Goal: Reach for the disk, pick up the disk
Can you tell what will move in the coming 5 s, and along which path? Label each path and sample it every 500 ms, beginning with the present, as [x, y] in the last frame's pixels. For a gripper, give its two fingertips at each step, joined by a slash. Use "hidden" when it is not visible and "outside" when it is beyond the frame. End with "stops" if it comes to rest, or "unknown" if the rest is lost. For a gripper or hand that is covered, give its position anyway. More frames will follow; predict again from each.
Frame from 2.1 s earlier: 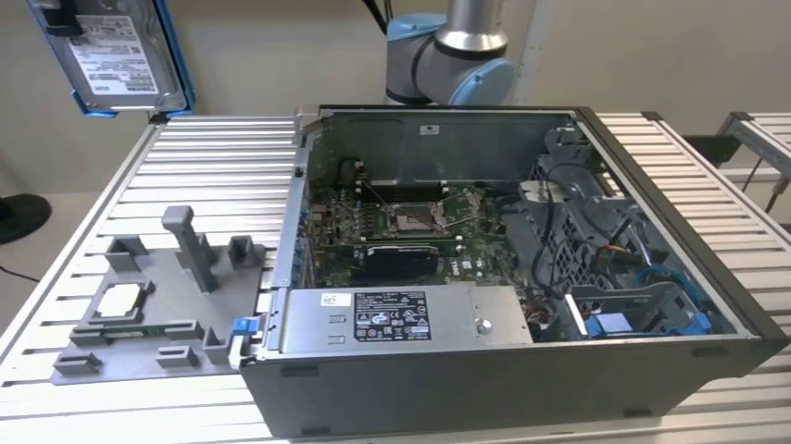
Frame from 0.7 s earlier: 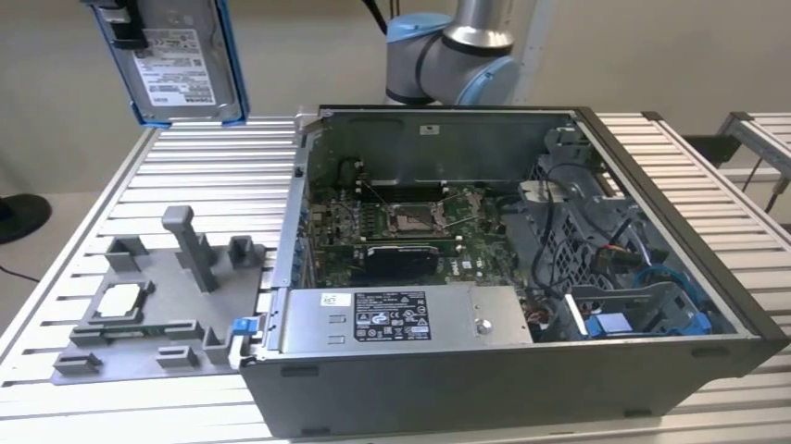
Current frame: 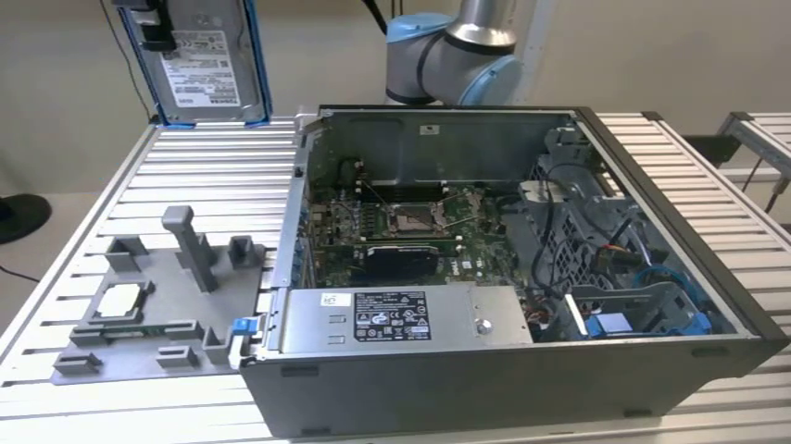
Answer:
hard disk in blue caddy: [198, 54] [213, 55] [228, 56] [244, 56] [258, 57] [271, 57] [287, 58] [304, 58] [321, 59] [339, 59] [354, 60]
black robot gripper: [159, 48]/[167, 37] [176, 49]/[183, 38] [193, 50]/[199, 39] [209, 51]/[215, 40] [225, 52]/[230, 41] [239, 53]/[243, 42] [255, 54]/[259, 43] [273, 55]/[276, 44] [290, 55]/[293, 44] [310, 57]/[312, 46] [325, 58]/[327, 47]

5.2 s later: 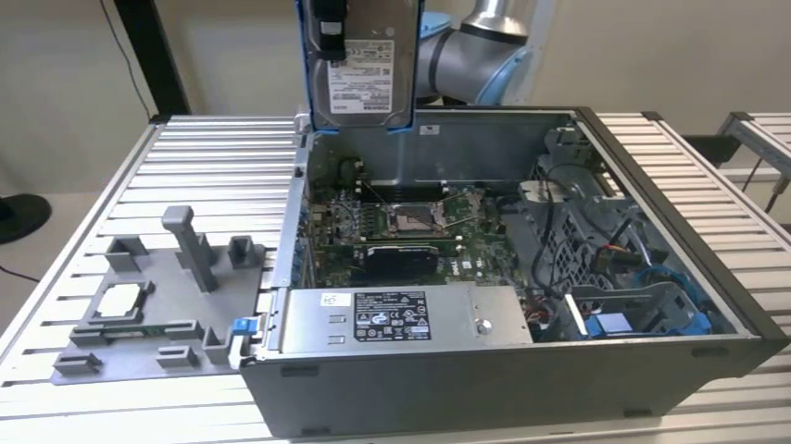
hard disk in blue caddy: [360, 60] [371, 61] [383, 62] [393, 62] [404, 63] [415, 63] [425, 63] [436, 64] [446, 64] [456, 64] [467, 64]
black robot gripper: [331, 58]/[332, 47] [343, 59]/[345, 48] [354, 59]/[355, 48] [366, 60]/[366, 49] [377, 60]/[377, 49] [388, 61]/[388, 50] [398, 62]/[398, 51] [409, 63]/[408, 52] [419, 63]/[418, 52] [430, 64]/[427, 53] [441, 64]/[439, 53]

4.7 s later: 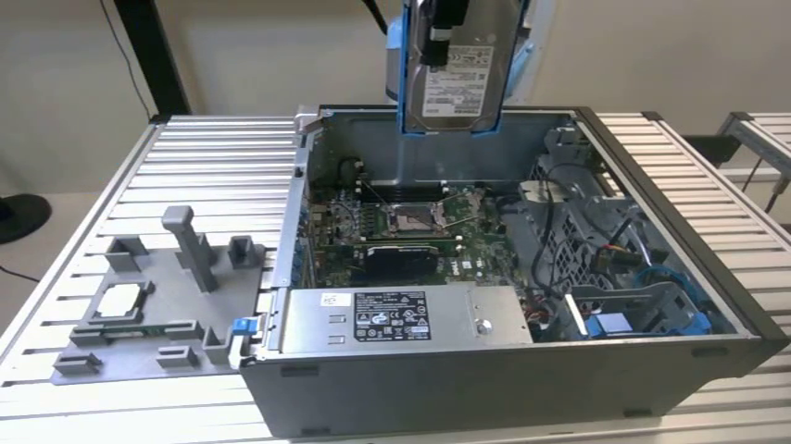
hard disk in blue caddy: [460, 64] [473, 65] [487, 65] [508, 65] [531, 65] [554, 65] [575, 65] [593, 65] [600, 65] stops
black robot gripper: [434, 64]/[431, 53] [447, 65]/[444, 54] [462, 65]/[459, 54] [485, 65]/[482, 54] [508, 66]/[504, 55] [533, 67]/[527, 55] [556, 67]/[549, 55] [576, 67]/[568, 55] [582, 67]/[574, 55] stops

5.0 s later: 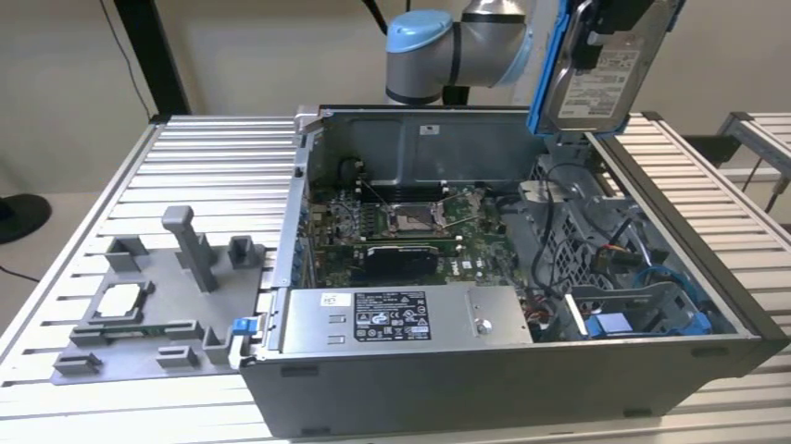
hard disk in blue caddy: [602, 67] [608, 70] [613, 74] [617, 78] [621, 82] [625, 85] [629, 89] [633, 92] [637, 96] [646, 104] [659, 117]
black robot gripper: [585, 68]/[577, 57] [590, 72]/[583, 61] [595, 77]/[587, 66] [599, 82]/[591, 70] [603, 87]/[595, 75] [607, 91]/[598, 79] [611, 96]/[602, 84] [614, 101]/[605, 89] [618, 106]/[609, 94] [626, 116]/[617, 103] [638, 130]/[629, 116]

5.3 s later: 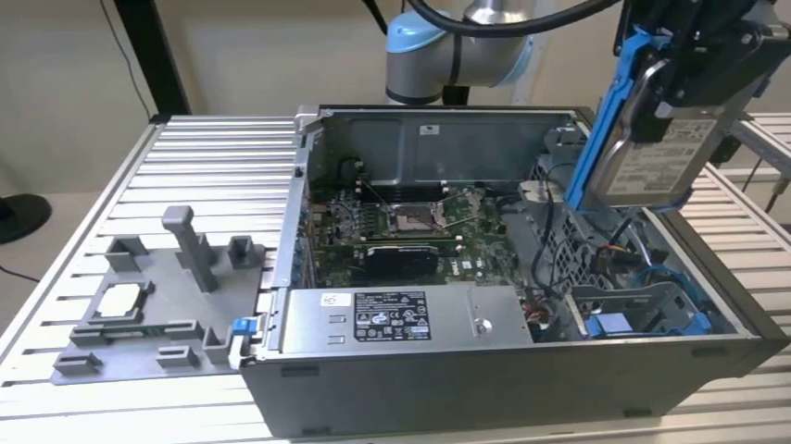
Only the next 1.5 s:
hard disk in blue caddy: [667, 125] [682, 141] [696, 158] [706, 170]
black robot gripper: [646, 139]/[637, 125] [662, 158]/[652, 143] [678, 178]/[667, 162] [688, 193]/[677, 176]

